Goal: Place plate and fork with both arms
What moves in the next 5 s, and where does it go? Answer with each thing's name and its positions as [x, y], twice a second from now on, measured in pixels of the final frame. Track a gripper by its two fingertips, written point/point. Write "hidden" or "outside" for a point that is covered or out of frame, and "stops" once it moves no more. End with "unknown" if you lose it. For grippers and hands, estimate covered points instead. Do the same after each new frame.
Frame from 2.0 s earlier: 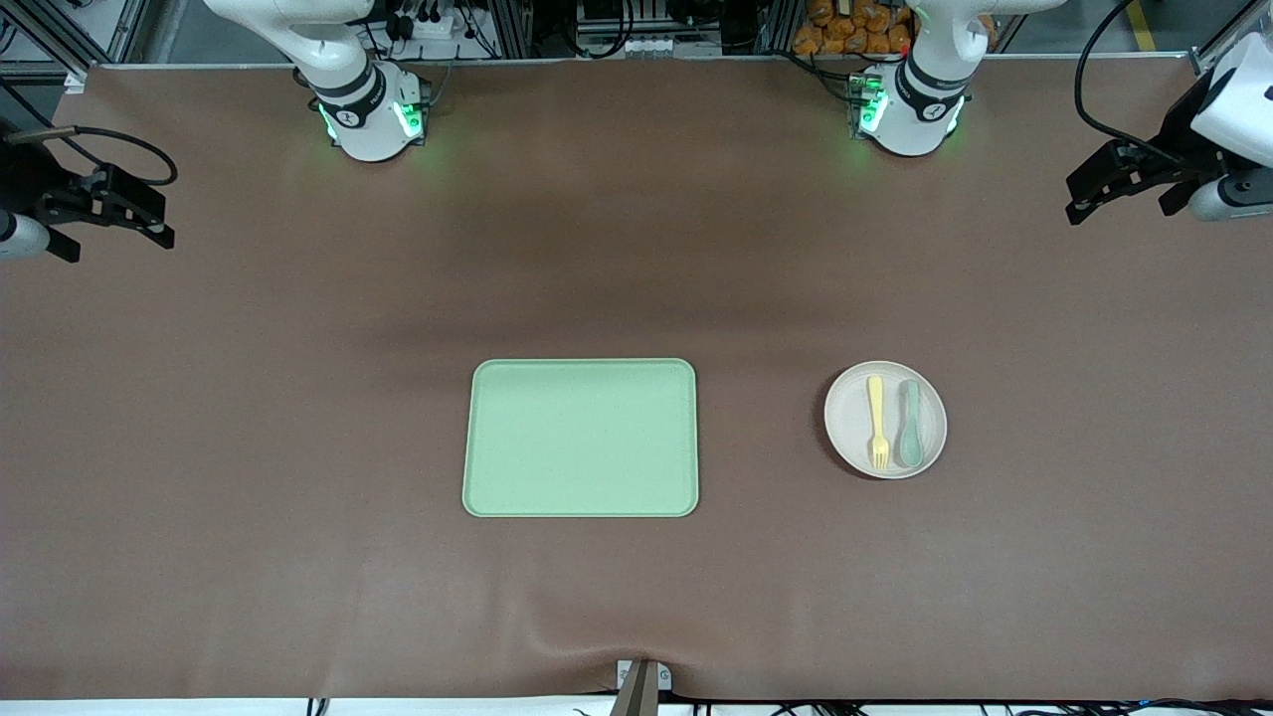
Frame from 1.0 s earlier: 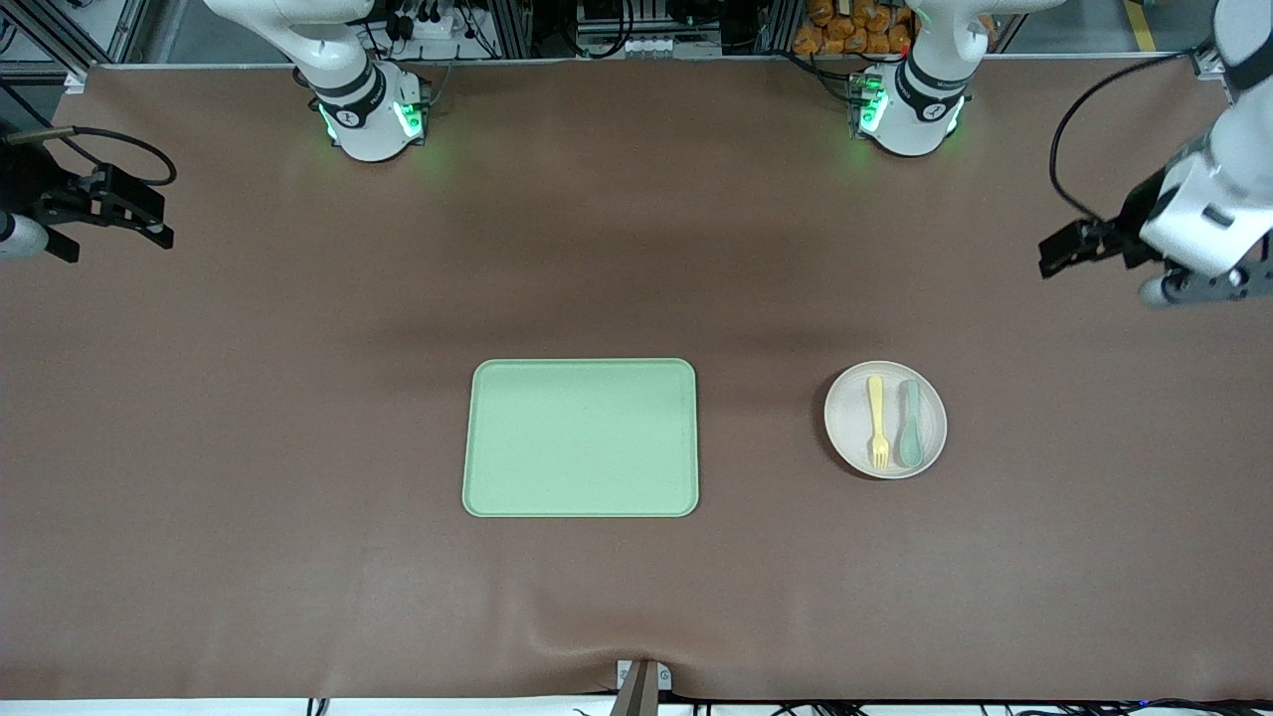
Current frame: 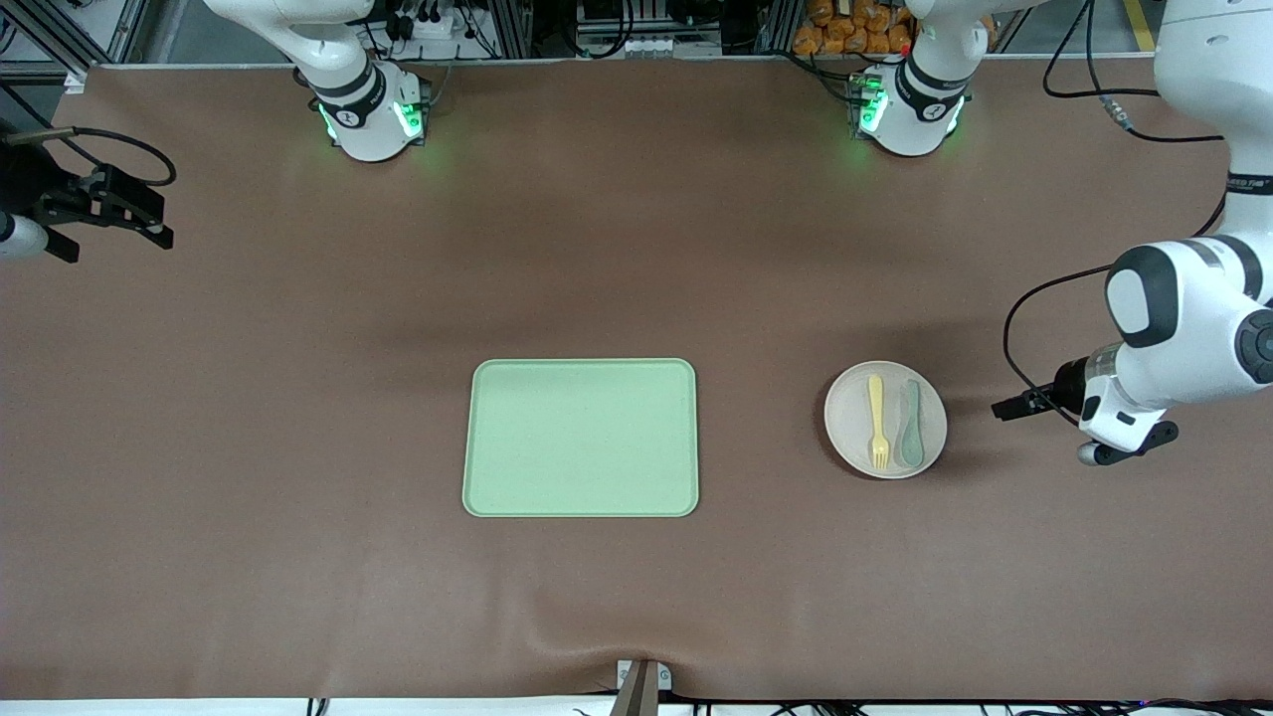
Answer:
round beige plate: [885, 420] [885, 420] [885, 420] [885, 420] [883, 420] [884, 432] [872, 445] [849, 443] [740, 438] [667, 443] [611, 449]
yellow plastic fork: [877, 422] [877, 422] [877, 422] [877, 422] [876, 422] [876, 454] [864, 483] [839, 478] [733, 469] [660, 463] [603, 458]
green plastic spoon: [911, 424] [911, 424] [911, 424] [911, 424] [910, 425] [911, 432] [899, 441] [878, 443] [775, 440] [700, 445] [641, 453]
robot's left gripper: [997, 411]/[1044, 393] [965, 425]/[1003, 407] [949, 423]/[976, 411] [938, 421]/[957, 414] [928, 423]/[944, 417] [932, 421]/[935, 420] [921, 426]/[922, 425] [906, 432]/[908, 432] [803, 427]/[805, 427] [703, 441]/[706, 441] [664, 444]/[666, 444]
robot's right gripper: [81, 254]/[168, 241] [81, 254]/[168, 241] [81, 254]/[168, 241] [77, 254]/[164, 242] [77, 254]/[164, 242] [77, 253]/[164, 241] [77, 253]/[164, 241] [76, 253]/[164, 242] [76, 253]/[163, 242] [75, 255]/[162, 243] [109, 273]/[191, 260]

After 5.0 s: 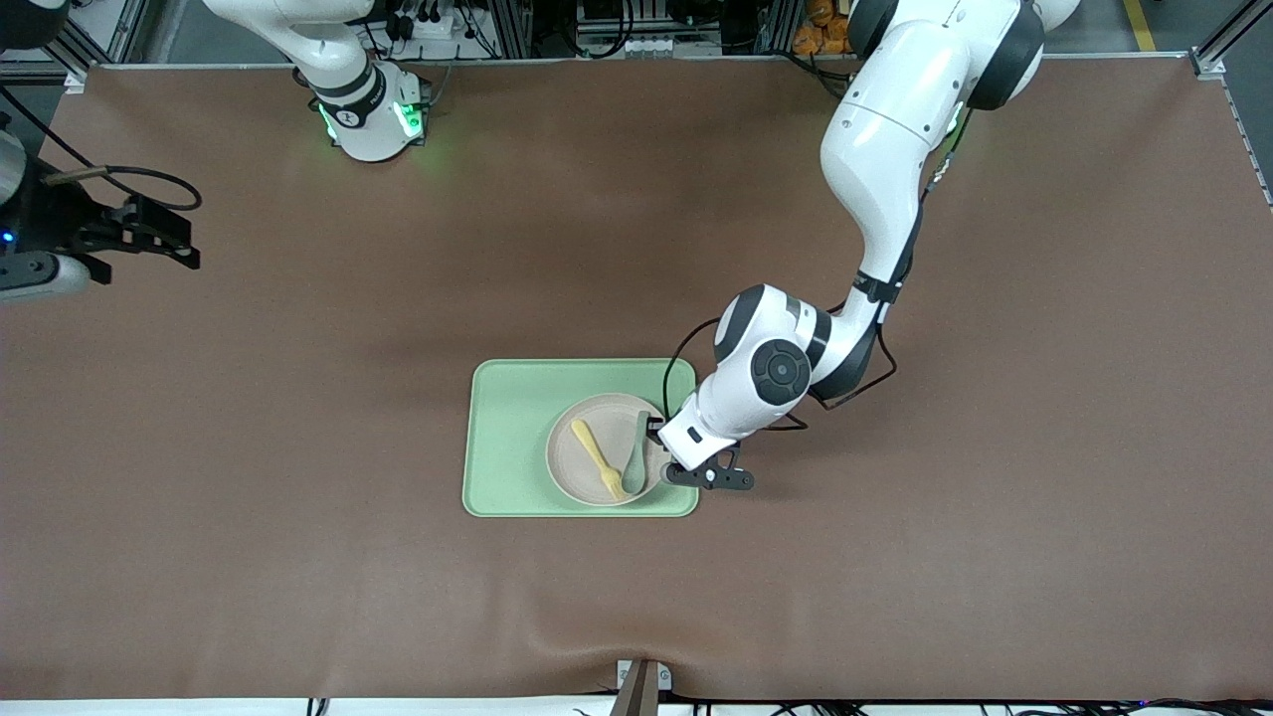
round beige plate: [607, 450] [615, 434] stops
yellow plastic fork: [599, 457] [609, 437] stops
green plastic spoon: [636, 453] [642, 439] [643, 432] stops
robot's left gripper: [665, 444]/[667, 444] [672, 435]/[674, 435] [670, 431]/[673, 432] [668, 436]/[683, 441] [663, 437]/[717, 455] [840, 413]/[912, 432] [1004, 378]/[1088, 389] [1063, 329]/[1150, 327] [1090, 299]/[1175, 292] [1103, 279]/[1187, 270] [1103, 282]/[1186, 272]
robot's right gripper: [114, 275]/[195, 261] [157, 289]/[233, 272] [204, 312]/[272, 293] [238, 328]/[306, 314] [289, 349]/[358, 338] [413, 388]/[479, 369] [531, 408]/[592, 380] [562, 427]/[618, 396] [569, 438]/[617, 406] [584, 443]/[625, 414] [583, 447]/[619, 421]

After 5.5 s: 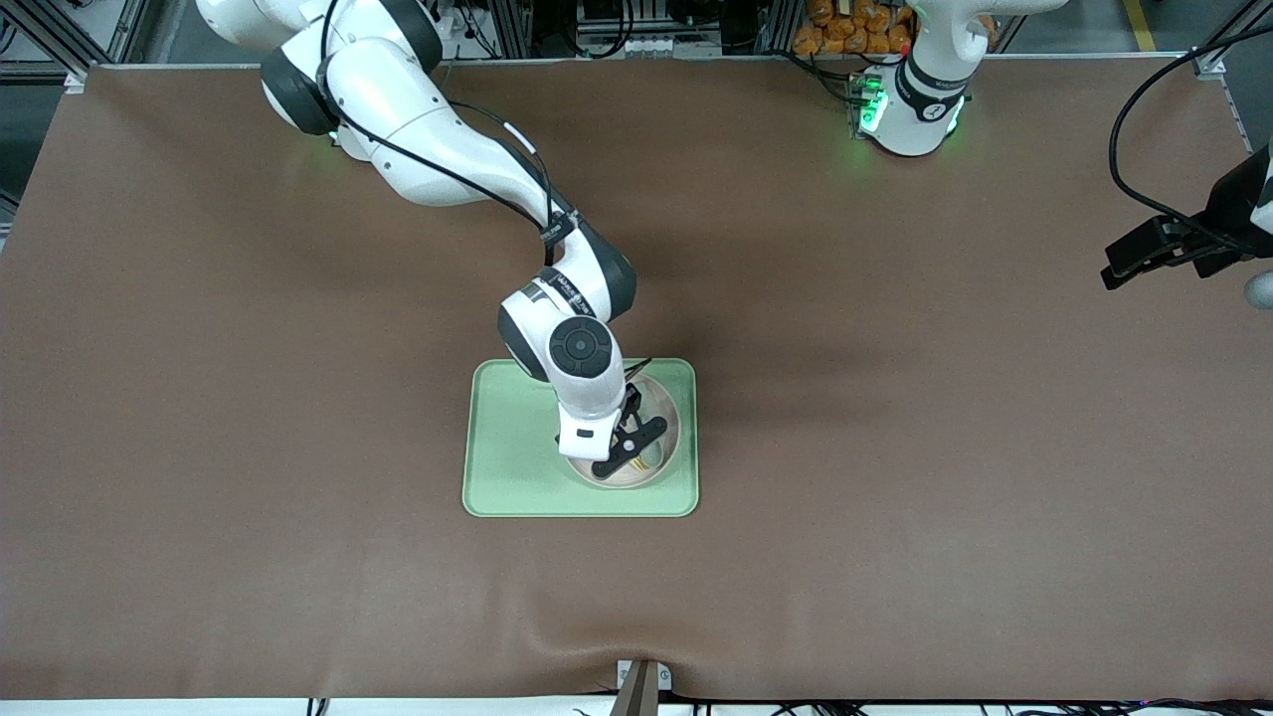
yellow plastic fork: [615, 434] [614, 434] [613, 435] [612, 436] [598, 436] [523, 443] stops
robot's right gripper: [585, 447]/[618, 422] [592, 446]/[623, 423] [601, 442]/[617, 431] [602, 435]/[610, 431] [590, 434]/[599, 429] [517, 453]/[525, 450] [519, 437]/[527, 436] [513, 439]/[530, 436] [467, 450]/[520, 443] [362, 425]/[422, 425] [274, 376]/[338, 377]

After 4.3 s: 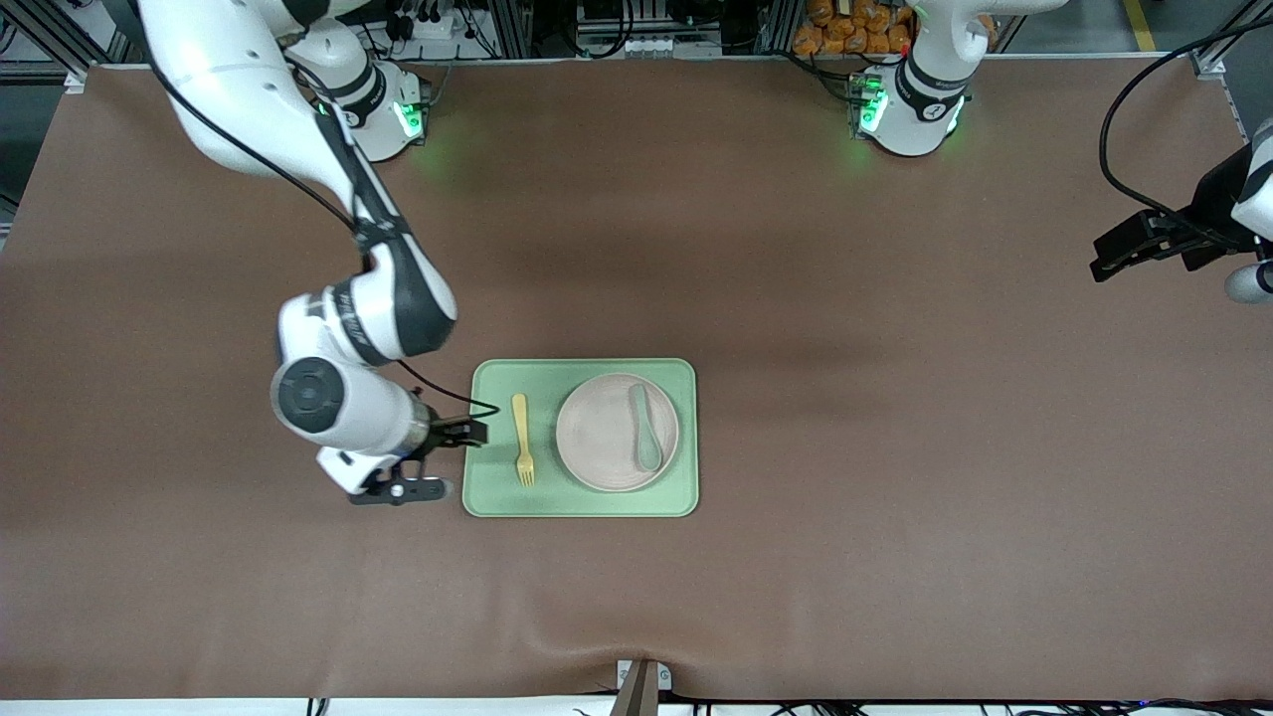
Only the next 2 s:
robot's right gripper: [420, 445]/[477, 441] [319, 405]/[379, 406] [220, 333]/[290, 332] [137, 250]/[215, 252] [141, 232]/[218, 236]

